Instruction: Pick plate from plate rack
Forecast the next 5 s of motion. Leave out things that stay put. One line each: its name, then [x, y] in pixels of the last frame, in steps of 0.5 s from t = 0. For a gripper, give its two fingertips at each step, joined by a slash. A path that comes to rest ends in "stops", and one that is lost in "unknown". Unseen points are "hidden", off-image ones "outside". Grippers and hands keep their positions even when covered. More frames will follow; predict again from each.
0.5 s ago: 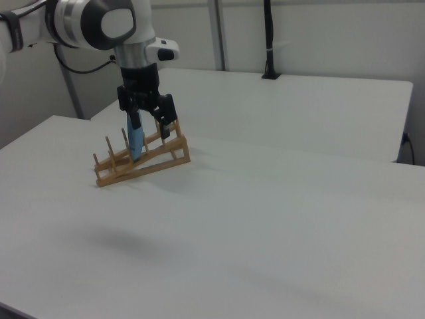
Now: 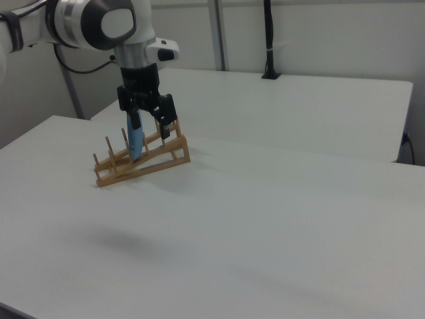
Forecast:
blue plate: [135, 129] [135, 129] [135, 129] [135, 129] [135, 129] [135, 129] [135, 129] [135, 129] [136, 125] [138, 120] [137, 103]
gripper: [166, 137]/[140, 129] [166, 138]/[139, 129] [166, 138]/[140, 130] [179, 122]/[152, 118] [167, 96]/[140, 98] [147, 92]/[126, 99] [143, 102]/[129, 110] [142, 104]/[134, 110] [141, 108]/[137, 110] [141, 104]/[139, 105] [140, 91]/[139, 92]

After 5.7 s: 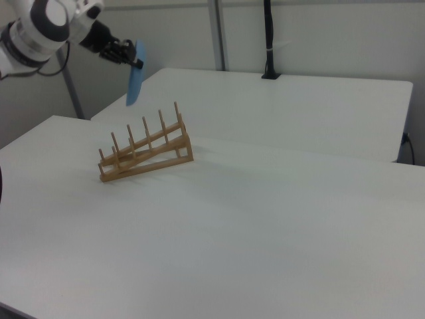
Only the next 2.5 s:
blue plate: [136, 73] [148, 114] [159, 150] [169, 178] [179, 206] [185, 223]
gripper: [142, 66]/[141, 66] [167, 103]/[165, 103] [194, 151]/[192, 151] [206, 201]/[204, 201] [221, 229]/[210, 227] [233, 213]/[201, 208]

